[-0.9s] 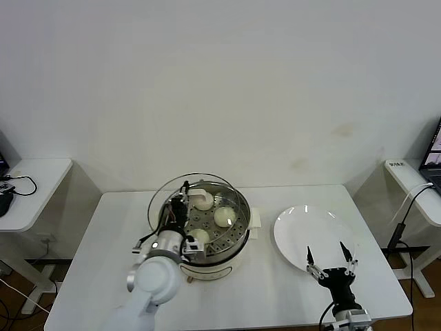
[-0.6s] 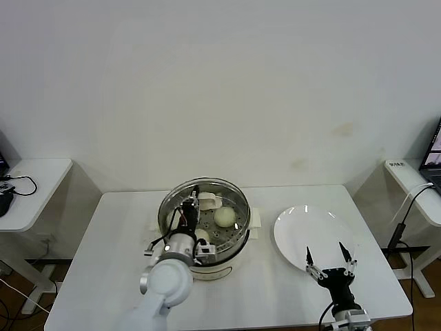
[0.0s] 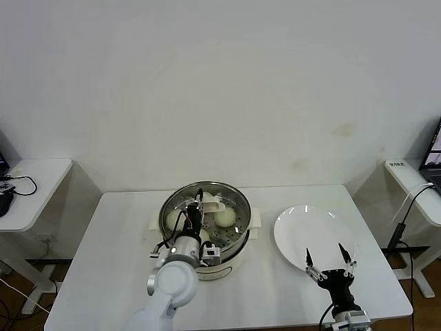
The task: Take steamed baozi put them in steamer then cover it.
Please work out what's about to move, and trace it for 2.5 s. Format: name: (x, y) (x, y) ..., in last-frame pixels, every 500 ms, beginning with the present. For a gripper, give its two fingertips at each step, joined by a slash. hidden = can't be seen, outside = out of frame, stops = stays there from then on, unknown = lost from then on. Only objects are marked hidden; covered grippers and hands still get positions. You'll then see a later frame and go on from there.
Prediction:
robot's left gripper: (201, 189)/(201, 191) (200, 191)/(200, 193) (199, 188)/(201, 196) (192, 188)/(199, 208) (163, 200)/(189, 219) (99, 238)/(136, 240)
robot's right gripper: (339, 245)/(308, 248) (338, 245)/(308, 248) (338, 245)/(307, 249) (339, 246)/(308, 250) (337, 249)/(307, 254) (326, 260)/(297, 268)

